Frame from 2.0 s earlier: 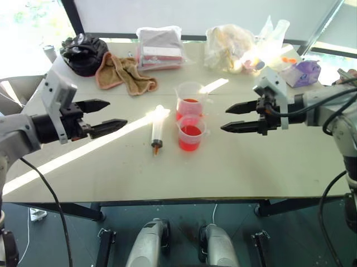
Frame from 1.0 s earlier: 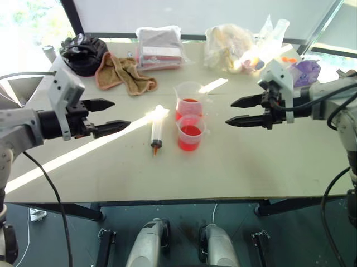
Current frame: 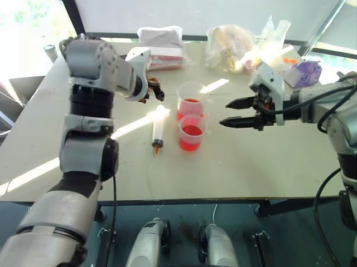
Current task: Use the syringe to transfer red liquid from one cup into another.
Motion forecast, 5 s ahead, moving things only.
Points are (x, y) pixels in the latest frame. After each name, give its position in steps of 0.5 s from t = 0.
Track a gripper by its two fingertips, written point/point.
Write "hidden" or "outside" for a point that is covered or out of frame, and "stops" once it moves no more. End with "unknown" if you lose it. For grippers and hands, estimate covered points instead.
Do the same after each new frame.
clear syringe with orange tip: (158, 129) (158, 129) (158, 129) (158, 129) (156, 124) (139, 90) (163, 38) (183, 40) (189, 62) (195, 73) (198, 82)
left gripper: (162, 100)/(151, 93) (167, 111)/(145, 108) (171, 117)/(147, 115) (169, 122)/(149, 120) (168, 115)/(150, 116) (148, 76)/(133, 76) (178, 20)/(158, 16) (198, 26)/(178, 20) (201, 52)/(183, 48) (206, 65)/(189, 61) (209, 75)/(192, 71)
right gripper: (219, 122)/(225, 107) (218, 123)/(225, 107) (218, 125)/(224, 109) (217, 126)/(224, 110) (217, 126)/(223, 110) (215, 124)/(222, 108) (215, 122)/(222, 106) (215, 102)/(225, 88) (214, 70)/(229, 59) (208, 54)/(225, 46) (203, 44)/(213, 41)

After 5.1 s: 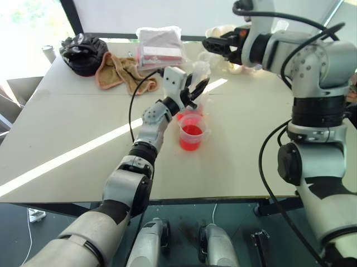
clear syringe with orange tip: (198, 83) (196, 84) (195, 85) (195, 87) (195, 86) (195, 83) (195, 82) (195, 83) (196, 75) (196, 63) (193, 46)
left gripper: (209, 77)/(193, 73) (207, 78)/(191, 75) (206, 79)/(190, 75) (206, 81)/(190, 77) (205, 81)/(189, 77) (205, 78)/(189, 74) (205, 78)/(189, 74) (205, 79)/(190, 75) (206, 71)/(190, 68) (208, 57)/(190, 54) (208, 34)/(184, 33)
right gripper: (202, 42)/(210, 40) (200, 50)/(207, 47) (196, 61)/(203, 59) (197, 63)/(201, 61) (197, 61)/(201, 58) (197, 57)/(201, 54) (197, 54)/(201, 52) (197, 54)/(201, 51) (202, 55)/(205, 53) (207, 57)/(211, 55) (223, 49)/(227, 47)

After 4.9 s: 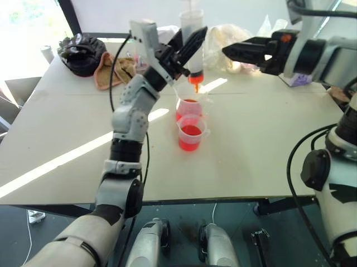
clear syringe with orange tip: (193, 42) (195, 70) (195, 80) (195, 91) (193, 93) (196, 95) (198, 97) (200, 99) (203, 93) (196, 68) (149, 90)
left gripper: (208, 27)/(183, 27) (210, 68)/(188, 63) (209, 78)/(189, 72) (209, 88)/(190, 81) (205, 90)/(186, 83) (210, 92)/(190, 85) (212, 94)/(193, 86) (214, 94)/(195, 86) (216, 87)/(197, 79) (209, 54)/(187, 54) (154, 83)/(140, 81)
right gripper: (221, 51)/(225, 48) (229, 43)/(232, 40) (216, 50)/(220, 47) (204, 57)/(207, 55) (197, 58)/(200, 56) (200, 61)/(204, 59) (203, 66)/(206, 64) (205, 71)/(208, 69) (207, 78)/(210, 76) (223, 89)/(228, 86) (220, 99)/(228, 95)

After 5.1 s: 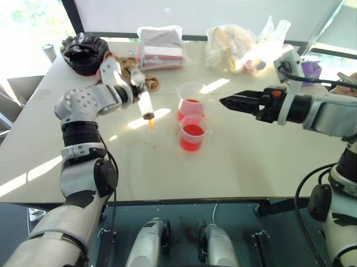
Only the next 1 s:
clear syringe with orange tip: (142, 95) (153, 131) (150, 125)
left gripper: (146, 88)/(133, 86) (162, 121)/(148, 115) (143, 101)/(131, 98)
right gripper: (219, 101)/(228, 97) (218, 97)/(225, 93) (213, 108)/(227, 100)

